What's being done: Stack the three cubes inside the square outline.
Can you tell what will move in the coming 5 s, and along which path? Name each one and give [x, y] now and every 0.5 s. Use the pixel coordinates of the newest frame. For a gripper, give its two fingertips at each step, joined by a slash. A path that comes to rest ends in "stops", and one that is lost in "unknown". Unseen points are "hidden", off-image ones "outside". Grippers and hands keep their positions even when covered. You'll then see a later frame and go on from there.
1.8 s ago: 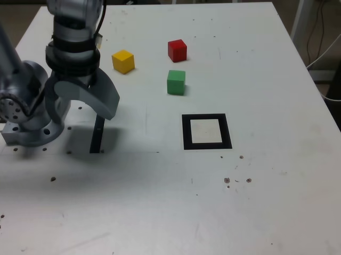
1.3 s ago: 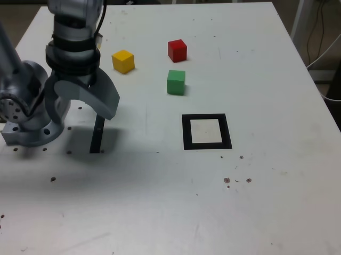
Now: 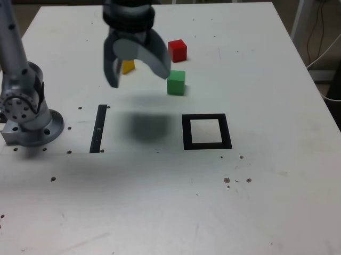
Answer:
gripper: [165, 90]/[118, 82] [187, 71]/[144, 65] [197, 57]/[157, 53] [198, 45]/[161, 42] [199, 44]/[164, 42] [199, 44]/[165, 43] [195, 54]/[163, 52] [192, 59]/[166, 58] [179, 57]/[168, 57] [179, 58]/[168, 57] [180, 53]/[169, 53]

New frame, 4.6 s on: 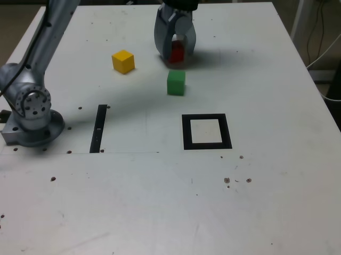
red cube: [175, 52] [177, 45] [184, 46] [190, 65] [195, 83] [196, 101] [200, 115] [201, 121] [204, 123] stops
gripper: [179, 58]/[168, 57] [181, 52]/[169, 51] [189, 53]/[176, 51] [195, 72]/[180, 70] [199, 91]/[184, 89] [202, 107]/[187, 105] [205, 124]/[190, 121] [208, 130]/[193, 127] [209, 131]/[194, 129] [236, 137]/[192, 129] [232, 136]/[189, 128]

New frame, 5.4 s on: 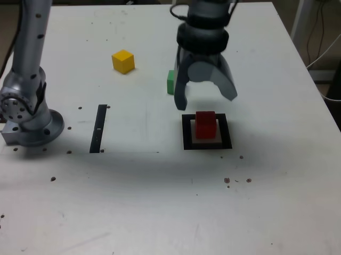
gripper: [231, 110]/[184, 104] [224, 100]/[178, 95] [192, 74]/[150, 72] [170, 60]/[132, 59] [148, 56]/[112, 56] [146, 54]/[112, 55] [138, 53]/[108, 57] [137, 59]/[107, 62] [142, 66]/[114, 67] [134, 69]/[115, 70] [124, 69]/[114, 70]

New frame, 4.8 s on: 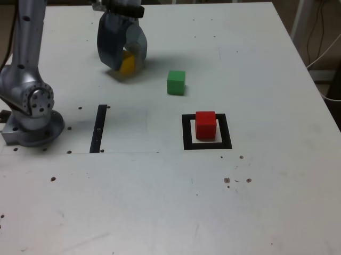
yellow cube: [124, 62] [122, 63] [128, 61] [143, 55] [162, 62] [179, 77] [197, 93] [205, 102] [207, 105] [209, 109] [209, 109]
gripper: [124, 69]/[114, 70] [124, 70]/[114, 70] [127, 68]/[116, 68] [146, 61]/[134, 61] [169, 61]/[155, 61] [188, 80]/[173, 78] [205, 103]/[189, 100] [211, 109]/[195, 105] [211, 114]/[196, 110] [235, 124]/[194, 111] [232, 126]/[190, 112]

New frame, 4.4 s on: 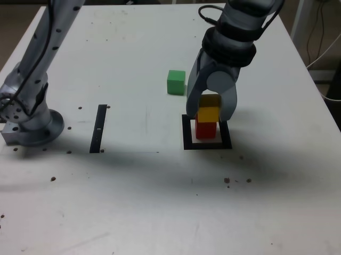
gripper: [231, 122]/[196, 112] [233, 126]/[191, 112] [241, 112]/[194, 100] [234, 93]/[187, 83] [205, 74]/[163, 64] [194, 70]/[155, 61] [196, 73]/[158, 63] [201, 77]/[163, 64] [199, 92]/[162, 79] [194, 97]/[162, 85] [177, 89]/[165, 85]

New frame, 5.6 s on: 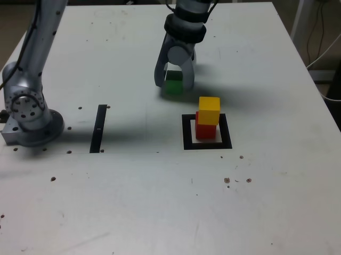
green cube: [174, 82] [170, 82] [171, 58] [179, 58] [190, 71] [200, 84] [207, 92] [210, 93] [212, 95] stops
gripper: [177, 90]/[165, 86] [175, 89]/[164, 84] [177, 59]/[163, 54] [181, 63]/[167, 59] [199, 87]/[183, 83] [211, 101]/[195, 97] [213, 102]/[198, 97] [242, 108]/[197, 95] [243, 108]/[195, 93] [245, 80]/[193, 69] [215, 79]/[164, 67]

